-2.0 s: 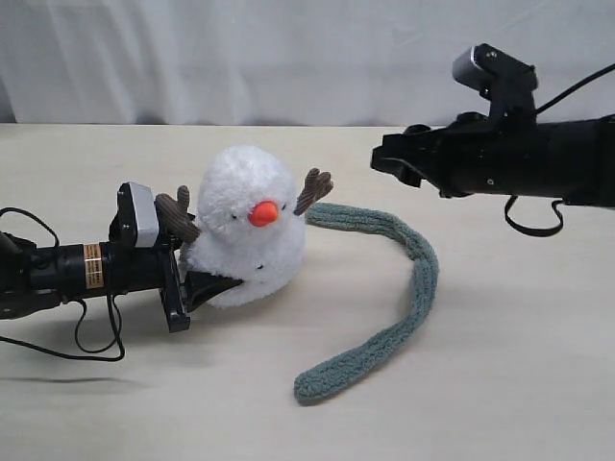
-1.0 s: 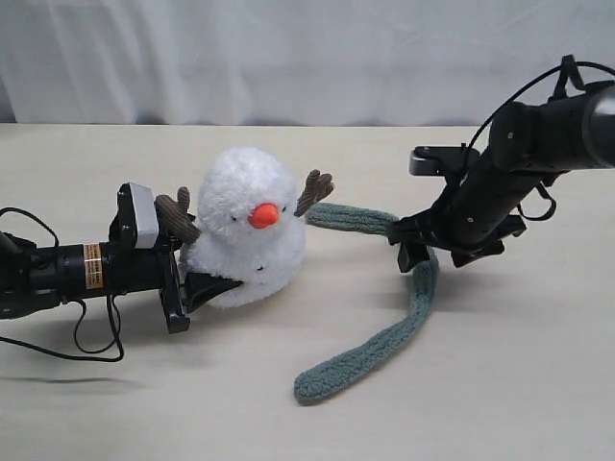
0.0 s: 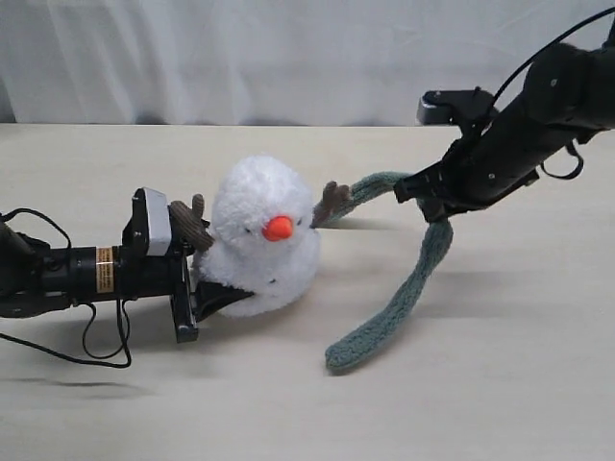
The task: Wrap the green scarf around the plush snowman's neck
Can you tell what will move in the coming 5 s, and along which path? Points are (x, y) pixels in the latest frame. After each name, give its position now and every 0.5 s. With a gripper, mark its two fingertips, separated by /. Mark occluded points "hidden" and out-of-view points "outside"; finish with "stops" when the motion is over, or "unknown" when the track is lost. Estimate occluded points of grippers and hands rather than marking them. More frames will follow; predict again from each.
green scarf: (392, 266) (376, 189) (346, 120) (235, 139) (294, 220) (289, 227) (292, 234) (298, 249) (301, 257) stops
white plush snowman: (261, 238) (286, 256) (291, 258) stops
robot's left gripper: (251, 241)/(260, 288) (281, 259)/(282, 311) stops
robot's right gripper: (425, 214)/(429, 214) (446, 73)/(450, 73) (348, 74)/(351, 72) (253, 76)/(257, 72) (297, 165)/(300, 161) (313, 175)/(316, 171) (301, 146)/(304, 142) (343, 177)/(345, 174) (327, 229)/(328, 226) (331, 215)/(334, 212) (321, 220)/(344, 187)

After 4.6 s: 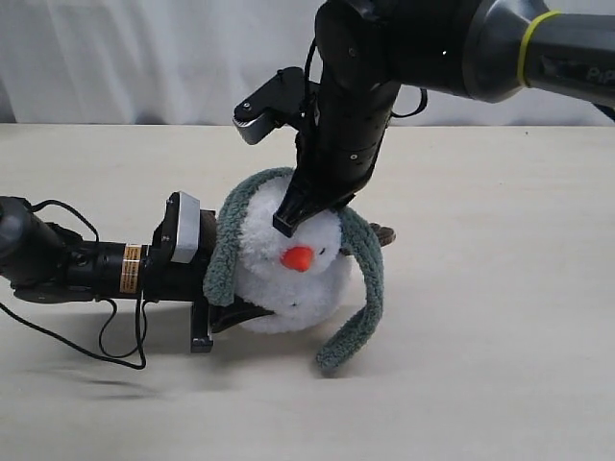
robot's right gripper: (321, 214)/(324, 210) (314, 206)/(343, 165) (251, 141)/(290, 113) (231, 296)/(203, 238) (243, 299)/(219, 269) (228, 329)/(225, 325) (255, 343)/(253, 339) (265, 346)/(248, 311) (245, 339)/(239, 259) (284, 158)/(286, 153) (337, 168)/(340, 167)

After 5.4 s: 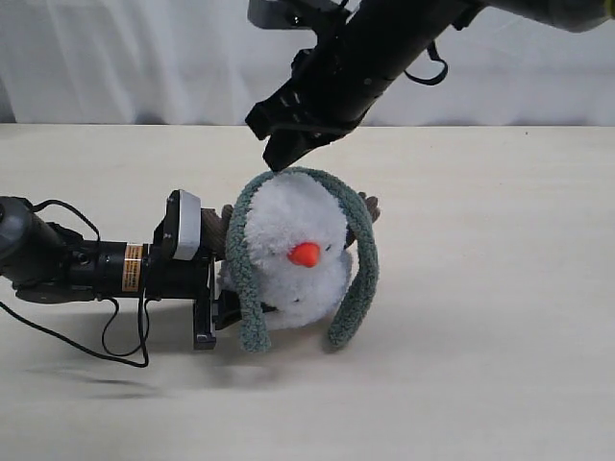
green scarf: (304, 255) (304, 259) (312, 266) (315, 269) (315, 269) (315, 269) (311, 272) (291, 284) (252, 288) (244, 279) (238, 272)
robot's right gripper: (270, 162)/(273, 161) (248, 198)/(251, 196) (255, 188)/(258, 186) (293, 51)/(303, 43) (407, 271)/(461, 235) (368, 313)/(416, 279) (371, 301)/(380, 297) (318, 346)/(321, 345) (248, 305)/(251, 303) (213, 237)/(216, 237) (196, 285)/(237, 278)

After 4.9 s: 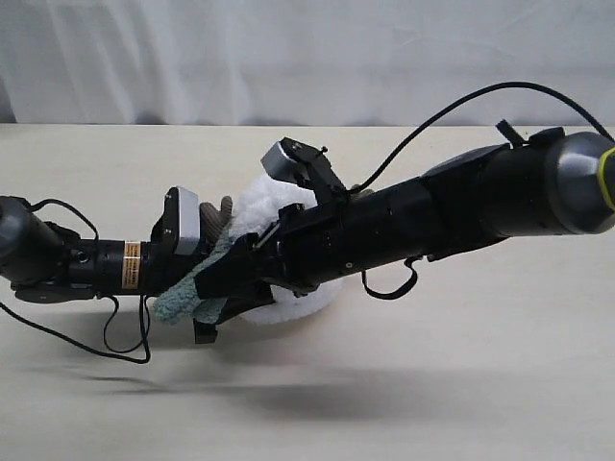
green scarf: (237, 272) (242, 271) (245, 271) (246, 271) (247, 272) (260, 277) (275, 282) (271, 283) stops
robot's right gripper: (201, 285)/(234, 277) (184, 300)/(229, 304) (196, 319)/(252, 306) (177, 342)/(240, 313) (202, 317)/(231, 305) (243, 346)/(247, 344) (303, 329)/(306, 326) (283, 353)/(320, 306) (271, 361)/(311, 302) (248, 344)/(260, 271) (269, 333)/(270, 284)

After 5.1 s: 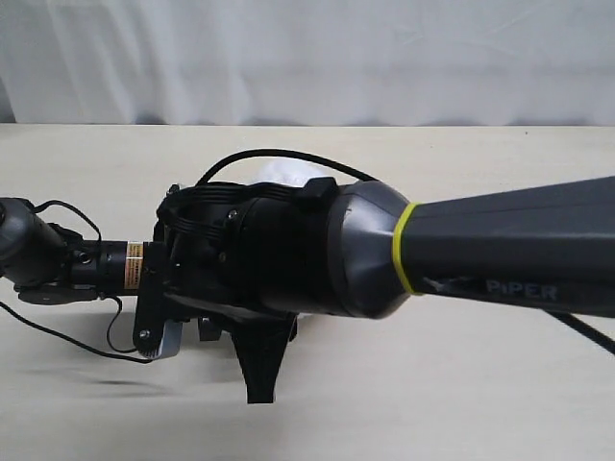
green scarf: (268, 283) (268, 283) (262, 279) (259, 277) (256, 275) (255, 275) (255, 275) (255, 276) (255, 278) (255, 277) (252, 273)
robot's right gripper: (269, 322)/(270, 292) (262, 310)/(262, 304) (250, 281)/(251, 275) (213, 265)/(214, 260) (223, 290)/(228, 262) (222, 300)/(237, 236) (195, 292)/(225, 229) (212, 289)/(236, 249) (230, 320)/(242, 257) (230, 295)/(231, 287) (210, 272)/(211, 267)

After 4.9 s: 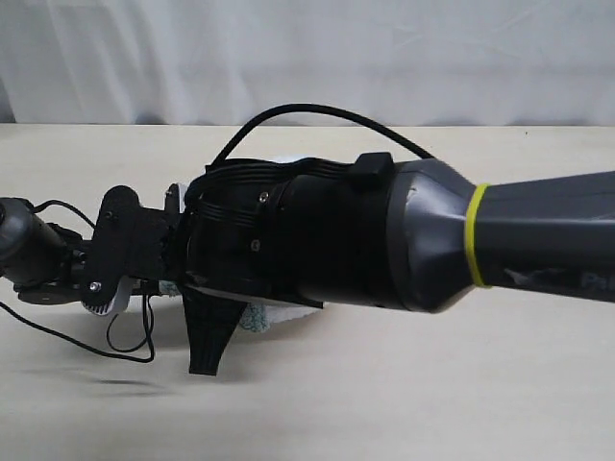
green scarf: (252, 273) (255, 273) (257, 274) (268, 288) stops
robot's right gripper: (210, 272)/(211, 266) (226, 284)/(232, 257) (207, 278)/(226, 230) (225, 254)/(243, 217) (273, 222)/(276, 217) (360, 170)/(365, 165) (426, 167)/(431, 162) (437, 160)/(442, 155) outside outside outside

